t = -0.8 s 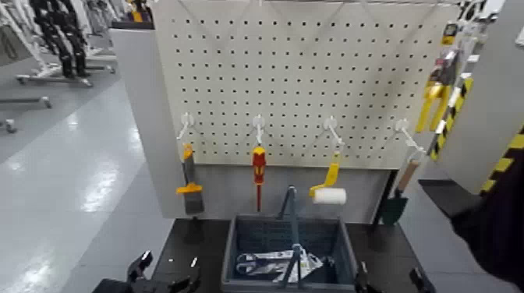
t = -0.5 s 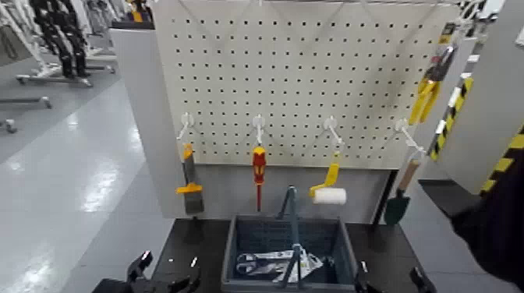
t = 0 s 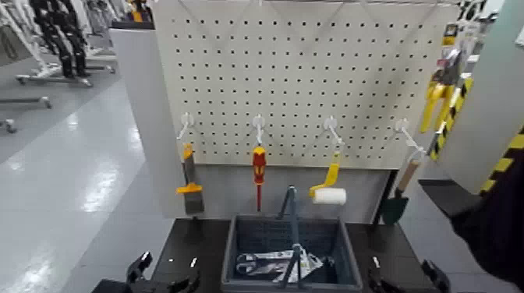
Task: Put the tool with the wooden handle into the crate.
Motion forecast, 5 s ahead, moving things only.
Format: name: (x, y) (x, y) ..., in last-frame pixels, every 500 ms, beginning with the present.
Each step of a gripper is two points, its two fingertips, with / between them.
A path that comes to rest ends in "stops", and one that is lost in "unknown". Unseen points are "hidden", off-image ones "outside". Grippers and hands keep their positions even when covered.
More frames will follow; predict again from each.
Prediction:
wooden-handled green trowel: (400, 196) (400, 196) (400, 196) (400, 196) (400, 196) (400, 196) (402, 196) (406, 197) (409, 198) stops
robot's right gripper: (373, 266)/(424, 265) (408, 248)/(456, 238) (419, 225)/(462, 210) (421, 210)/(457, 193) (409, 198)/(439, 180) (395, 192)/(419, 175) (396, 181)/(404, 175) (398, 179)/(399, 178) (399, 177)/(401, 176) (404, 178)/(405, 177) (405, 179)/(406, 179)

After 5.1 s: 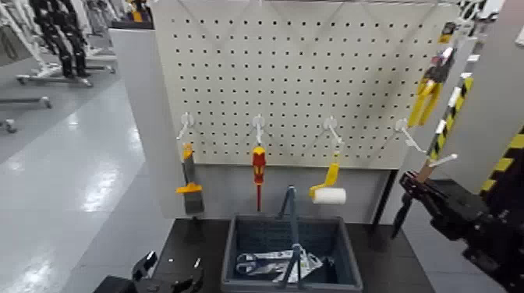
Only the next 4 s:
wooden-handled green trowel: (412, 199) (398, 199) (364, 207) (327, 228) (302, 255) (308, 263) (313, 272) stops
robot's right gripper: (405, 179)/(406, 179) (398, 183)/(399, 183) (363, 190)/(365, 190) (329, 205)/(330, 205) (312, 212)/(326, 209) (318, 215)/(344, 210) (332, 220)/(368, 214) (350, 245)/(393, 242) (359, 263)/(405, 261)

